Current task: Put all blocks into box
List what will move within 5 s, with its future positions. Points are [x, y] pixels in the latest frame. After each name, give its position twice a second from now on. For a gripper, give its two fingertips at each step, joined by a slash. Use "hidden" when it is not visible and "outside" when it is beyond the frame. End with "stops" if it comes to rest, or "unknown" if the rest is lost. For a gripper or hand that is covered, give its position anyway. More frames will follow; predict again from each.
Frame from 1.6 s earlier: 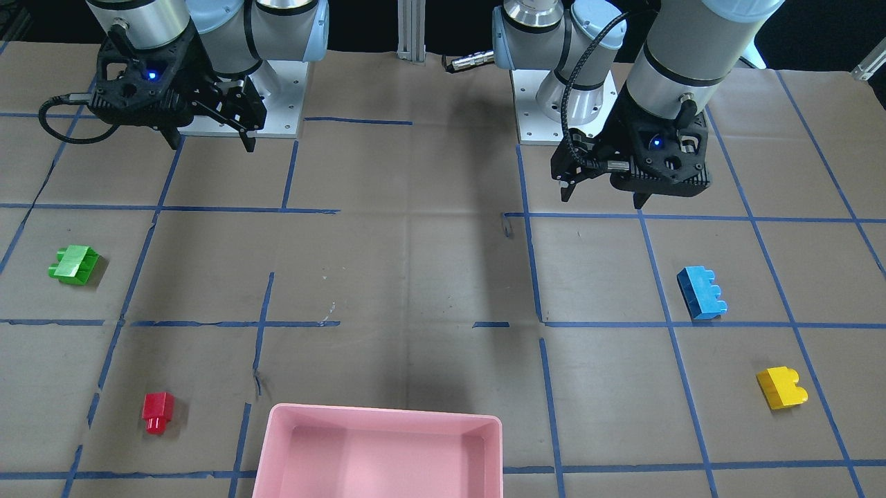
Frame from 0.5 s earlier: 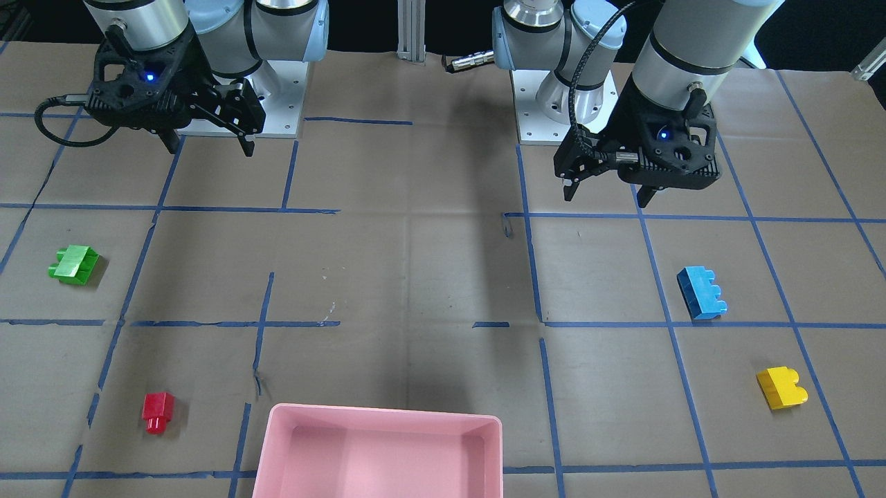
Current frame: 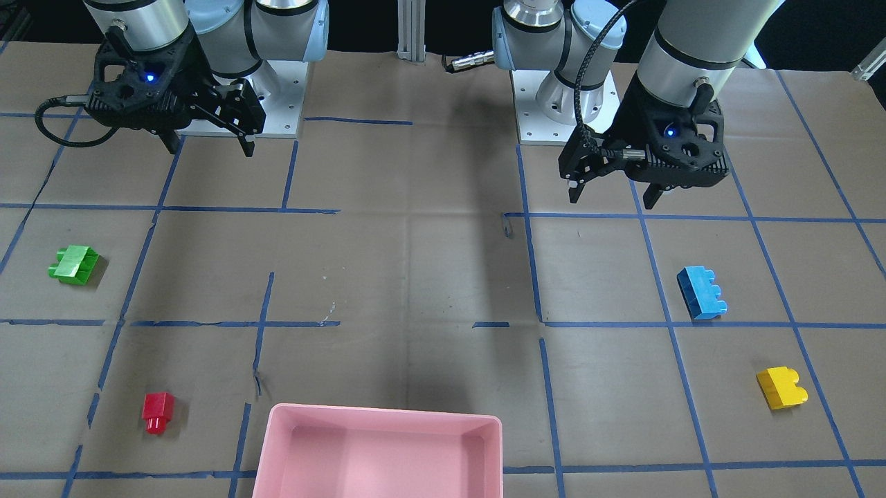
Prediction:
robot's left gripper: [643, 206]/[576, 201] [717, 210]/[652, 214] [791, 206]/[738, 221] [798, 200]/[750, 210] [761, 208]/[714, 210] [742, 230]/[697, 235] [741, 248]/[700, 256] [728, 262]/[686, 269] [731, 278]/[689, 284] [723, 279]/[682, 285] [717, 281]/[679, 286]
robot's right gripper: [250, 155]/[182, 152] [251, 155]/[184, 152] [242, 157]/[175, 153] [179, 169]/[116, 156] [134, 182]/[78, 163] [100, 208]/[43, 200] [69, 240]/[13, 238] [67, 263]/[15, 260] [79, 269]/[30, 266] [86, 264]/[40, 258] [91, 262]/[45, 257]

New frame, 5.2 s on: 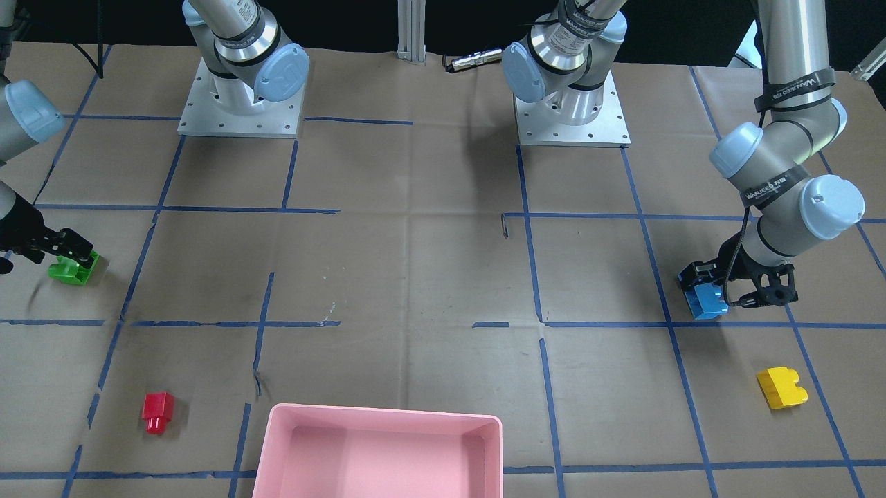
green block: [73, 264] [71, 265] [69, 266] [49, 267] [28, 268] [24, 278] [25, 290] [26, 302] [82, 330] [163, 366] [244, 403]
blue block: [702, 292] [723, 295] [744, 297] [725, 356] [702, 420] hidden hidden hidden hidden hidden [413, 497]
robot's left gripper: [714, 282]/[680, 286] [714, 282]/[686, 286] [749, 285]/[720, 290] [792, 312]/[757, 315] [732, 388]/[691, 394] [581, 475]/[535, 477] outside outside [496, 467]/[425, 475] [682, 426]/[613, 439] [832, 413]/[772, 425]
robot's right gripper: [90, 264]/[44, 259] [89, 265]/[48, 261] [88, 266]/[52, 262] [83, 267]/[53, 263] [55, 270]/[23, 265] [8, 272]/outside outside [34, 304]/outside [52, 312]/[11, 309] [135, 328]/[95, 321] [260, 383]/[221, 371]

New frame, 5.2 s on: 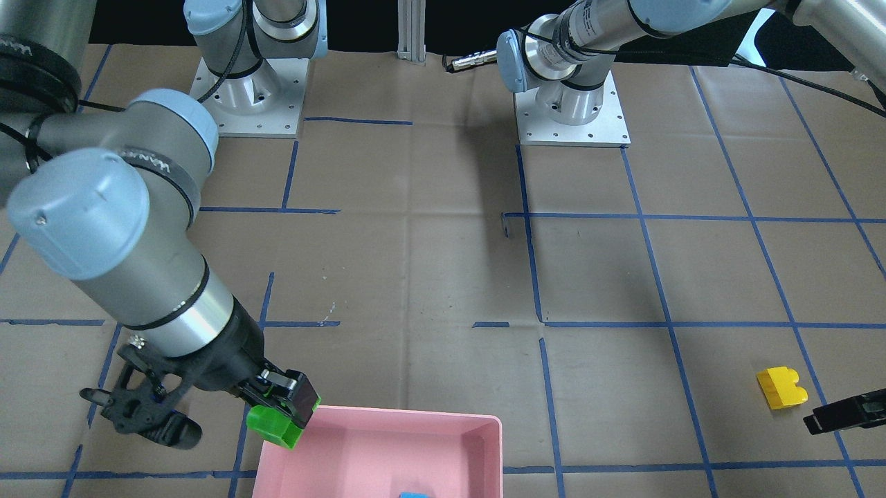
green block: [281, 419] [317, 442] [353, 465] [373, 474] [381, 474] stops
yellow block: [782, 387] [782, 387] [782, 387] [782, 387] [782, 387] [787, 386] [803, 386] [834, 388] [730, 431] [558, 463] hidden
robot's left gripper: [863, 415]/[807, 425] [856, 403]/[812, 413] [820, 386]/[778, 394] [805, 383]/[764, 392] [794, 381]/[757, 387] [792, 383]/[763, 388] [821, 377]/[790, 382] [860, 370]/[822, 375] [753, 420]/[712, 421] [571, 459]/[528, 461] [456, 477]/[413, 482]
robot's right gripper: [304, 416]/[265, 401] [365, 452]/[329, 437] [385, 477]/[351, 463] [397, 482]/[343, 462] [387, 462]/[327, 443] [265, 397]/[191, 392] [136, 357]/[58, 358] [123, 354]/[55, 352] [148, 375]/[87, 374] [177, 396]/[122, 396] [185, 398]/[131, 398]

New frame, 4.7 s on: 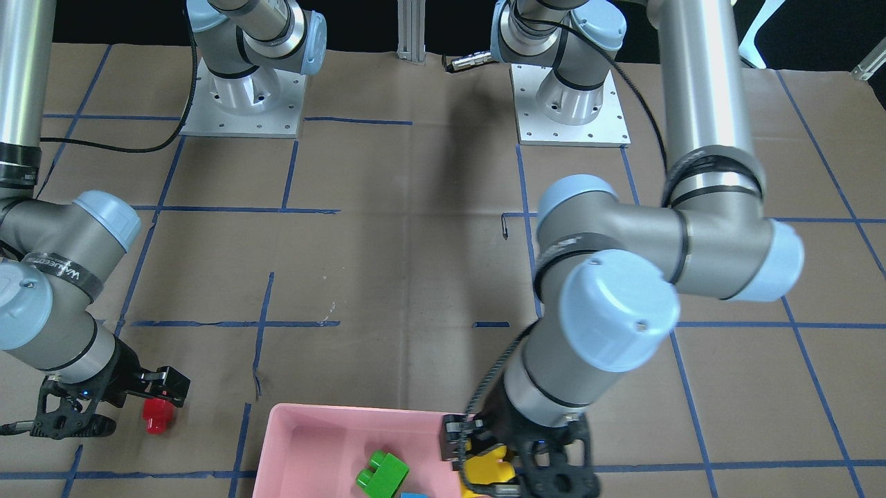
yellow block: [486, 469] hidden hidden hidden [455, 495] stops
red block: [158, 412] [158, 412] [158, 412] [143, 406] [144, 404] [224, 431] [305, 457] [383, 483] hidden hidden hidden
robot's left gripper: [505, 461]/[461, 465] [448, 489]/[406, 494] outside [507, 488]/[436, 496] [679, 417]/[601, 418] [674, 299]/[604, 297] [641, 232]/[575, 229] [640, 213]/[573, 208] [644, 208]/[576, 202] stops
robot's right gripper: [180, 400]/[126, 400] [186, 396]/[136, 396] [178, 399]/[146, 398] [166, 398]/[145, 397] [144, 380]/[120, 379] [195, 368]/[171, 364] [354, 428]/[332, 421] [399, 472]/[377, 464] [406, 478]/[353, 462] [352, 428]/[286, 416] [293, 275]/[219, 269]

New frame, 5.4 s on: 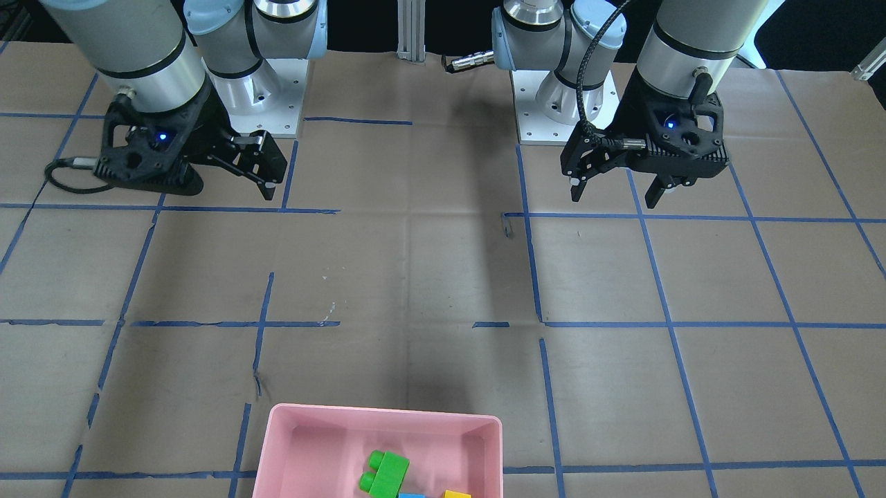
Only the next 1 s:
robot's right gripper: [271, 198]/[202, 190] [277, 182]/[214, 175] [280, 185]/[216, 180]

